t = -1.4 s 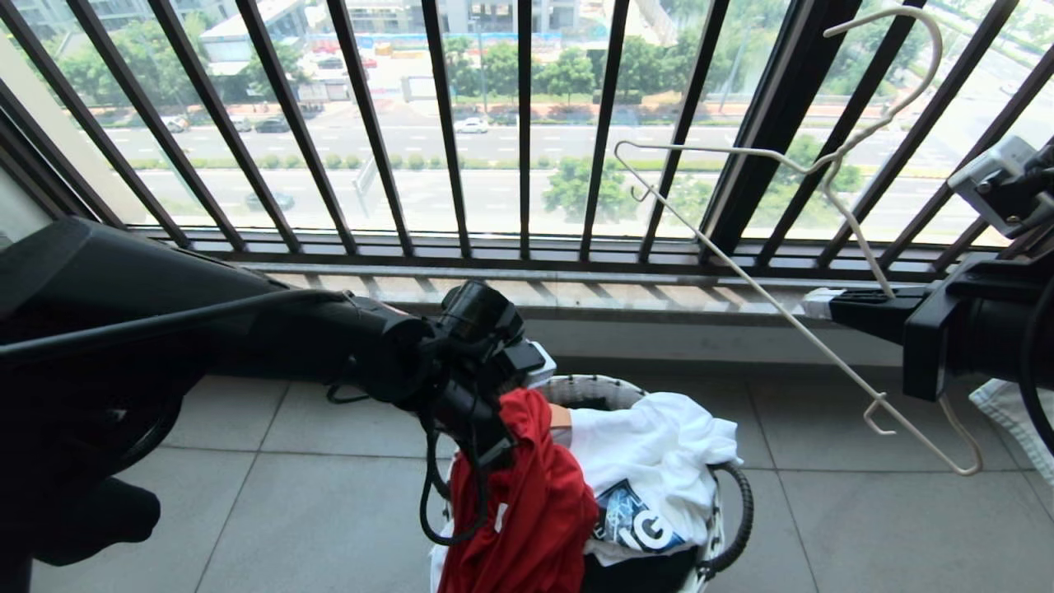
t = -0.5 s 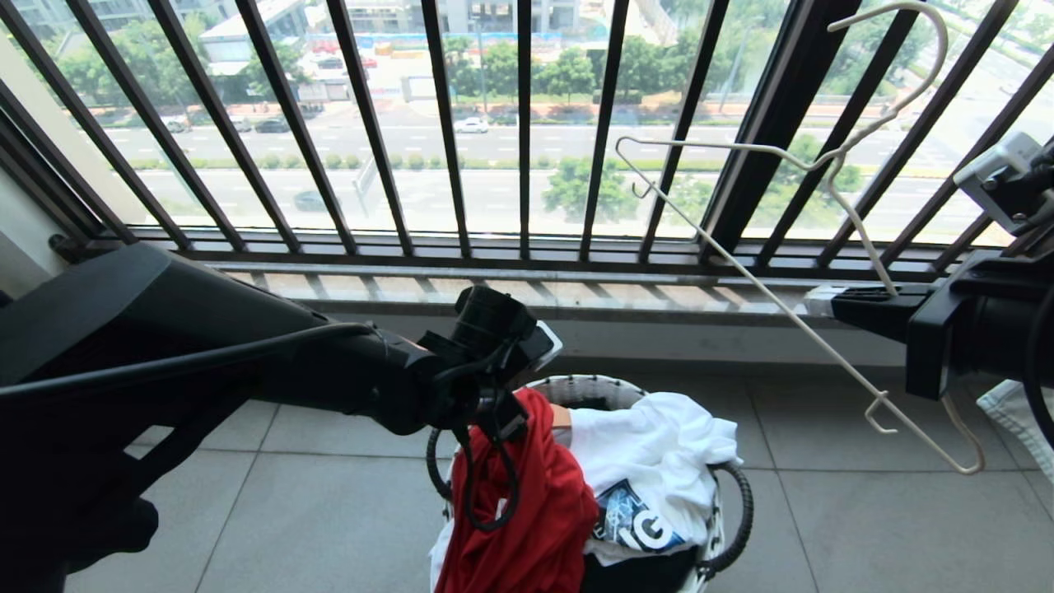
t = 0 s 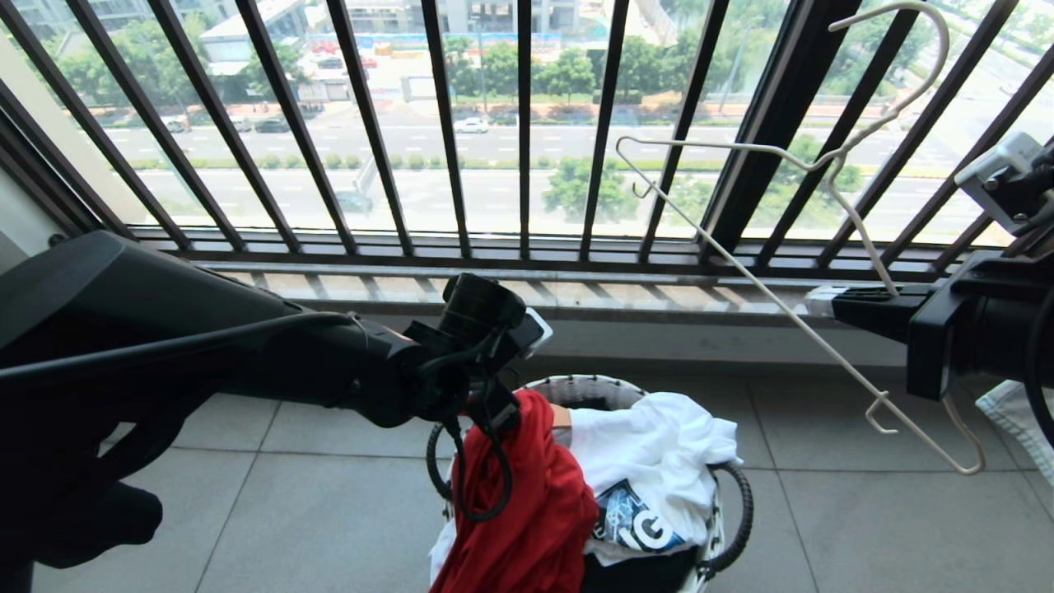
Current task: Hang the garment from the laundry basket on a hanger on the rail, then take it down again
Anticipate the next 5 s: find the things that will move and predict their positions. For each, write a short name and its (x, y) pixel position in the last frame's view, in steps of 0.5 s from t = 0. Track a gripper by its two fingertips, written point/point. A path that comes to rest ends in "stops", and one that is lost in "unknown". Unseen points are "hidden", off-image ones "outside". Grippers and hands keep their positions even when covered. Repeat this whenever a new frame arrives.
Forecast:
robot's left gripper: (476, 353)/(523, 411) (481, 372)/(526, 433) (490, 378)/(534, 439) (487, 367)/(530, 425) (494, 358)/(539, 413) (498, 364)/(540, 415) (515, 382)/(524, 393) (515, 386)/(517, 388) (526, 364)/(528, 366) stops

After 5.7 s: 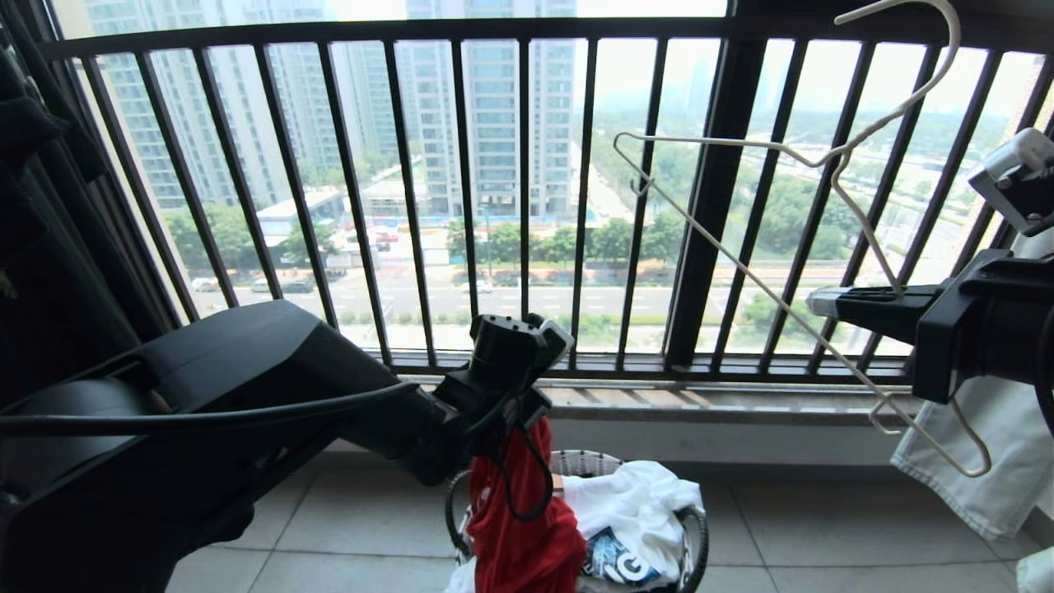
red T-shirt: (524, 521) (524, 519) (524, 501) (521, 481) (517, 472) (513, 466) (509, 459) stops
white wire hanger: (827, 227) (825, 227) (815, 237) (818, 290) (793, 317) (761, 337) (729, 356) (697, 355) (699, 349) (689, 349) (684, 354)
robot's left gripper: (526, 369)/(528, 371) (527, 367)/(529, 369) (522, 330)/(525, 332) (494, 309)/(497, 311) (471, 278)/(474, 279) (464, 262)/(468, 262) (472, 261)/(475, 262) (484, 260)/(487, 261) (475, 255)/(478, 255) (475, 251)/(478, 251) (487, 259)/(490, 259)
robot's right gripper: (815, 299)/(818, 297) (815, 299)/(818, 296) (808, 303)/(811, 301) (825, 341)/(828, 339) (828, 404)/(830, 401) (784, 449)/(785, 446) (757, 440)/(758, 436) (724, 424)/(726, 421) (723, 412)/(725, 409) (713, 406)/(715, 404) (714, 405)/(716, 403)

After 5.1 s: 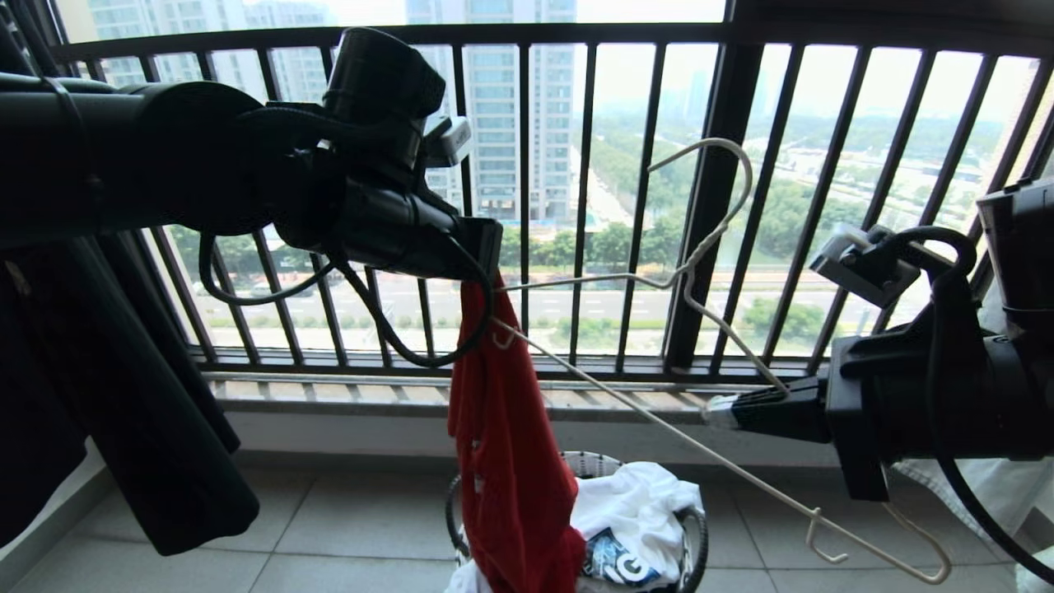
red T-shirt: (512, 451) (510, 459) (507, 471) (509, 471) (511, 470) (513, 469) (517, 466) (516, 449) (516, 432) (511, 421) (516, 428)
white wire hanger: (683, 354) (670, 383) (674, 389) (672, 392) (670, 395) (665, 399) (649, 407) (620, 372) (591, 338) (569, 313) (575, 315)
robot's left gripper: (488, 262)/(491, 262) (499, 278)/(503, 278) (492, 314)/(495, 316) (495, 307)/(498, 308) (499, 313)/(502, 314) (527, 320)/(531, 321) (554, 323)/(557, 324) (578, 316)/(582, 316) (565, 251)/(569, 251) (566, 232)/(571, 232) (580, 241)/(585, 241)
robot's right gripper: (711, 410)/(713, 408) (695, 440)/(697, 436) (706, 439)/(708, 435) (713, 438)/(714, 435) (711, 438)/(713, 434) (702, 451)/(703, 447) (684, 464)/(686, 460) (662, 419)/(664, 416) (616, 380)/(618, 378) (591, 350)/(593, 348) (590, 346)/(592, 344)

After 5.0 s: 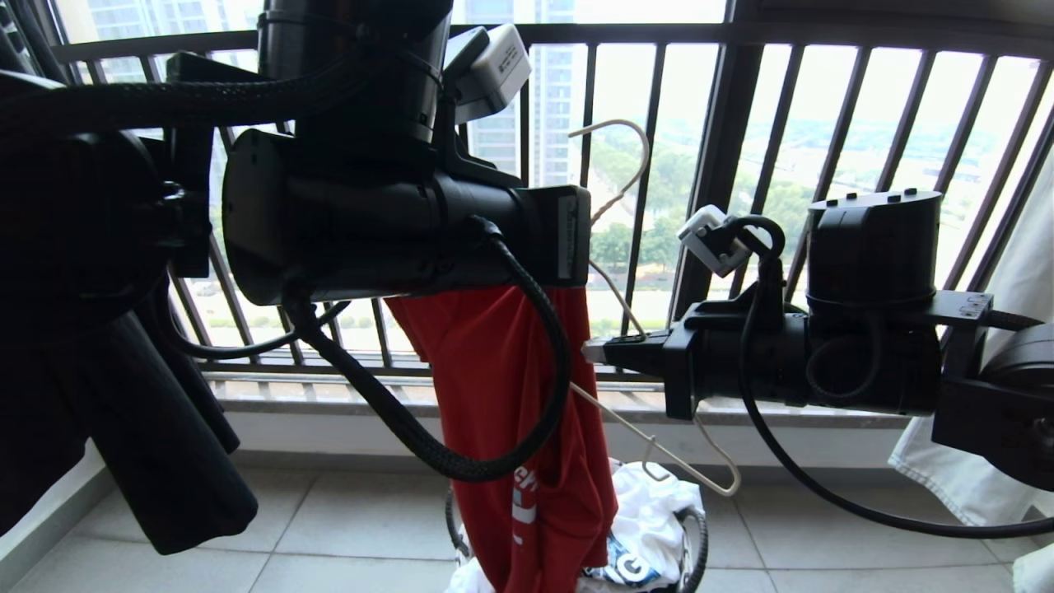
red T-shirt: (516, 428) (516, 424) (517, 414) (518, 404) (517, 396) (503, 398) (488, 401) (484, 404) (486, 406) (490, 408) (492, 412)
white wire hanger: (575, 315) (603, 310) (590, 297) (593, 297) (595, 299) (590, 307) (584, 315) (583, 320) (587, 321) (592, 323) (595, 325)
robot's left gripper: (580, 241)/(585, 241) (552, 230)/(589, 229) (498, 204)/(587, 200) (445, 151)/(449, 151) (423, 152)/(427, 153) (397, 200)/(399, 203) (387, 218)/(389, 220) (396, 187)/(432, 233) (426, 183)/(480, 239) (455, 177)/(513, 229) (479, 188)/(532, 237)
robot's right gripper: (590, 346)/(592, 344) (594, 341)/(596, 339) (603, 331)/(605, 329) (610, 330)/(612, 328) (612, 338)/(614, 337) (608, 356)/(610, 354) (613, 368)/(613, 366) (609, 381)/(609, 379) (610, 383)/(609, 381) (621, 385)/(621, 383) (623, 392)/(623, 389)

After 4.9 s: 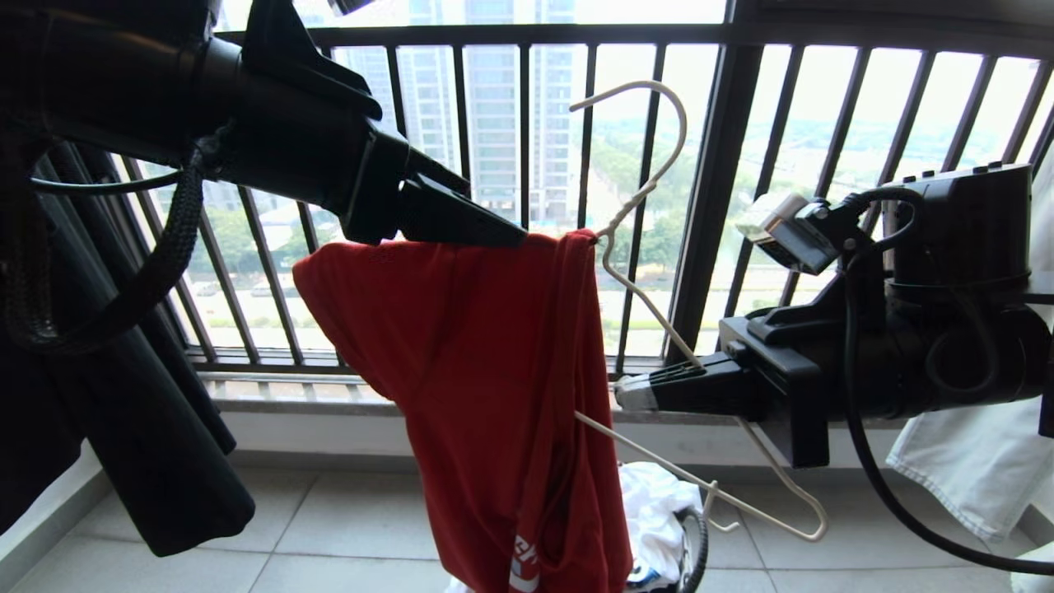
red T-shirt: (491, 412) (495, 412) (493, 414) (486, 423) (473, 441) (469, 444) (469, 439) (474, 430) (469, 426) stops
white wire hanger: (593, 326) (599, 323) (598, 324) (575, 327) (558, 350) (563, 353) (570, 343) (581, 328) (578, 324) stops
robot's left gripper: (469, 181)/(526, 231) (494, 214)/(543, 265) (494, 237)/(535, 302) (474, 219)/(511, 295) (456, 223)/(491, 309) (444, 275)/(469, 373) (463, 284)/(487, 383) (494, 273)/(523, 368) (518, 253)/(553, 348) (528, 256)/(565, 352) (529, 257)/(566, 353)
robot's right gripper: (622, 391)/(621, 388) (628, 388)/(628, 385) (629, 392)/(628, 389) (615, 373)/(615, 369) (621, 404)/(620, 399) (635, 405)/(634, 400) (649, 403)/(647, 398) (665, 393)/(664, 388) (669, 394)/(667, 389) stops

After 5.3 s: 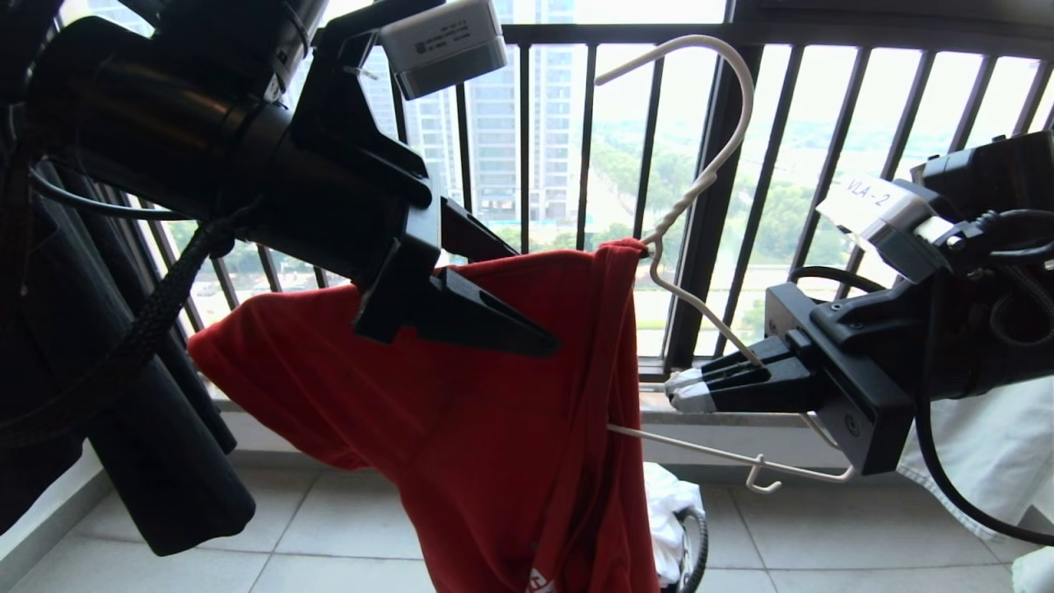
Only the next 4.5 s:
red T-shirt: (464, 423) (460, 425) (460, 424) (456, 420) (448, 416) (436, 406) (414, 376) (408, 342) (418, 312) (422, 296)
white wire hanger: (578, 318) (572, 323) (567, 320) (554, 309) (535, 295) (514, 275) (485, 228) (468, 181) (468, 143) (473, 127)
robot's left gripper: (532, 263)/(561, 340) (545, 295)/(548, 303) (545, 292)/(548, 299) (547, 290)/(550, 297) (536, 280)/(540, 287) (521, 266)/(524, 272) (490, 216)/(494, 222) (489, 145)/(494, 149) (486, 126)/(492, 129) (486, 106)/(492, 108)
robot's right gripper: (674, 390)/(672, 385) (674, 388)/(672, 383) (675, 391)/(670, 379) (687, 423)/(661, 346) (702, 370)/(682, 295) (778, 308)/(768, 257) (867, 362)/(854, 346) (810, 388)/(809, 388) (692, 358)/(699, 367) (579, 373)/(640, 381)

